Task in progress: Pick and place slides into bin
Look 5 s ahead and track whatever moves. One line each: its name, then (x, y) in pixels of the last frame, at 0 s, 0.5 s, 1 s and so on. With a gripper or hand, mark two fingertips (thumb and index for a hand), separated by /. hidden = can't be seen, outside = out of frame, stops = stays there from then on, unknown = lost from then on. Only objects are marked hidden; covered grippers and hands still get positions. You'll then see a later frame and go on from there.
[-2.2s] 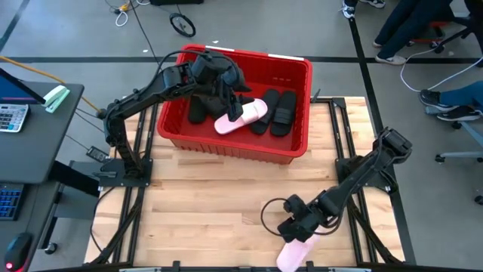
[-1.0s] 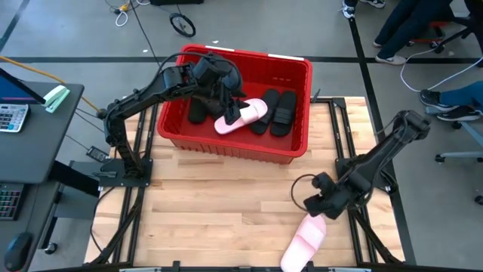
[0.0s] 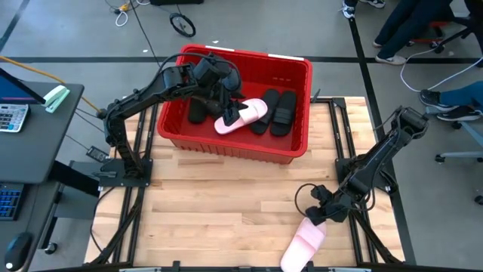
robot's right gripper: (311, 222)/(314, 220) (312, 223)/(315, 222) (308, 230)/(311, 228) (308, 232)/(310, 231) (308, 229)/(308, 229) (305, 227)/(305, 227) (298, 219)/(299, 219) (285, 246)/(285, 246) (285, 251)/(285, 251) (303, 251)/(303, 250) (296, 249)/(299, 244)

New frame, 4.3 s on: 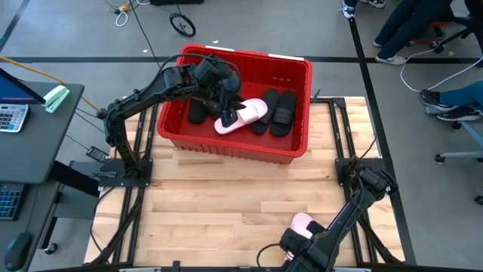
pink slide sandal: (300, 244) (299, 244) (299, 243) (299, 243) (301, 234) (302, 226) (294, 225) (281, 169) (270, 126) (256, 133) (251, 134)
robot's left gripper: (244, 101)/(245, 107) (244, 101)/(245, 107) (244, 101)/(245, 107) (244, 101)/(245, 107) (244, 101)/(245, 107) (244, 101)/(245, 107) (244, 101)/(245, 107) (241, 79)/(243, 84) (227, 59)/(230, 63) (215, 60)/(218, 64) (213, 62)/(217, 66)
robot's right gripper: (300, 246)/(300, 246) (298, 248)/(300, 246) (296, 251)/(301, 242) (302, 244)/(307, 236) (306, 223)/(310, 217) (311, 217)/(313, 214) (302, 216)/(302, 215) (291, 148)/(291, 147) (278, 118)/(278, 118) (268, 131)/(269, 131) (254, 127)/(260, 124)

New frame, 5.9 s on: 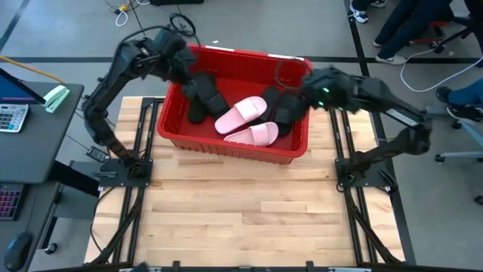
robot's left gripper: (196, 77)/(199, 82) (145, 84)/(149, 88) (124, 121)/(126, 126) (149, 134)/(150, 138) (160, 133)/(162, 136) (166, 133)/(167, 136) stops
robot's right gripper: (287, 99)/(294, 94) (298, 128)/(305, 120) (303, 160)/(308, 150) (300, 165)/(305, 155) (300, 173)/(304, 163) (298, 176)/(302, 167) (286, 187)/(287, 175) (280, 179)/(279, 167) (294, 180)/(292, 170) (297, 176)/(295, 166) (294, 170)/(295, 160)

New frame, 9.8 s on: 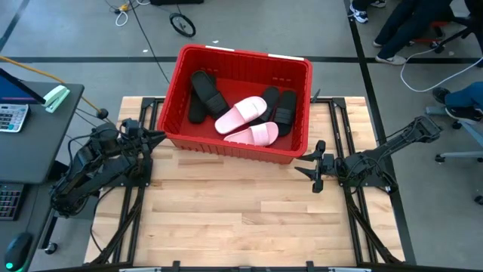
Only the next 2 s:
human hand: outside outside (17, 235)/(32, 247) (20, 238)/(32, 253) (22, 239)/(32, 257)

